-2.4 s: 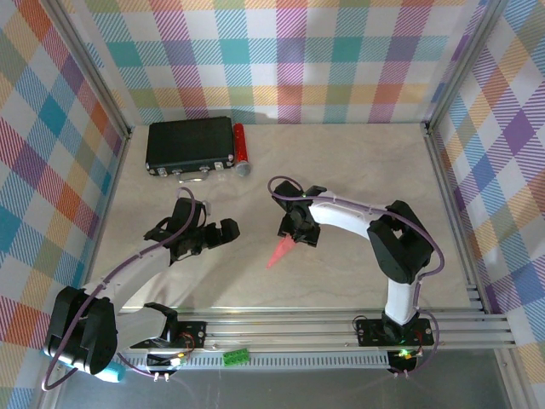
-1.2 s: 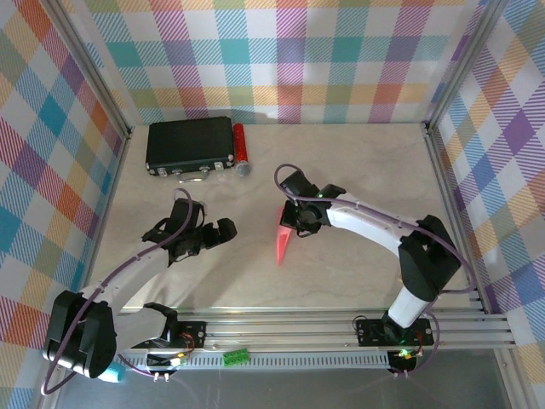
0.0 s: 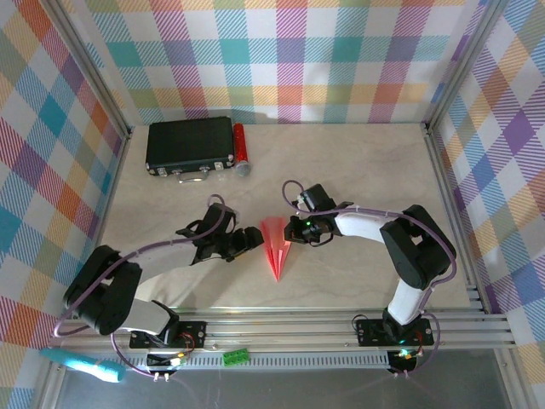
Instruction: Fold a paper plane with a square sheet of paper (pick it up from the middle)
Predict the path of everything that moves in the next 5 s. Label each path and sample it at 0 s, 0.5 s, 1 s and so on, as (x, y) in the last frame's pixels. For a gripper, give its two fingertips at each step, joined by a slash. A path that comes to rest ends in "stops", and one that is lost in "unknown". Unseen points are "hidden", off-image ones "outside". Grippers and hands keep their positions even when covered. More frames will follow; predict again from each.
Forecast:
pink paper plane: (276, 241) (278, 235) stops
robot's left gripper: (246, 249)/(262, 242) (261, 243)/(263, 242) (262, 229)/(262, 229) (264, 233)/(264, 233) (265, 233)/(265, 233) (267, 231)/(267, 231) stops
robot's right gripper: (284, 239)/(285, 239) (285, 237)/(285, 238) (295, 225)/(295, 225) (297, 229)/(299, 229) (295, 225)/(304, 228) (288, 239)/(300, 242) (277, 244)/(289, 245) stops

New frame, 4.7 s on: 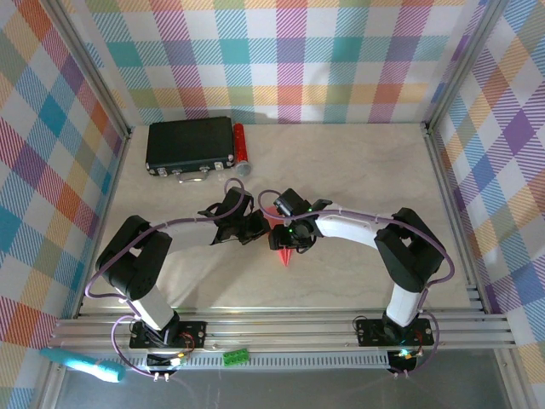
pink paper plane: (279, 230) (279, 232) (279, 232) (279, 233) (283, 234) (287, 225) (295, 189) (299, 179) (299, 181) (301, 178) (302, 174)
robot's left gripper: (268, 229)/(269, 229) (268, 229)/(269, 229) (268, 230)/(268, 230) (258, 229)/(264, 225) (234, 230)/(248, 222) (217, 231)/(241, 220) (206, 234)/(233, 222) (208, 237)/(234, 226) stops
robot's right gripper: (274, 245)/(289, 244) (274, 245)/(287, 245) (279, 245)/(288, 245) (280, 245)/(287, 245) (283, 248)/(289, 248) (289, 240)/(290, 240) (298, 195)/(299, 195) (298, 192)/(301, 192) (298, 195)/(305, 195) (301, 193)/(311, 192) (301, 185)/(312, 185)

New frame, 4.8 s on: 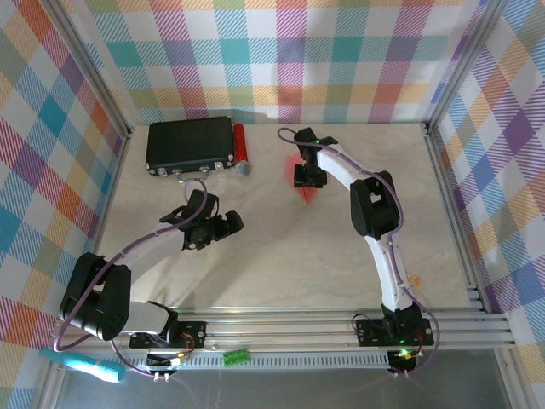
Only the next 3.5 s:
robot's left gripper: (211, 237)/(236, 225) (208, 226)/(234, 215) (181, 195)/(209, 182) (156, 211)/(186, 201) (161, 206)/(189, 200) (174, 202)/(201, 200) stops
robot's right gripper: (301, 186)/(312, 187) (299, 182)/(314, 183) (321, 152)/(351, 158) (376, 201)/(405, 211) (373, 200)/(402, 206) (361, 198)/(388, 199) stops

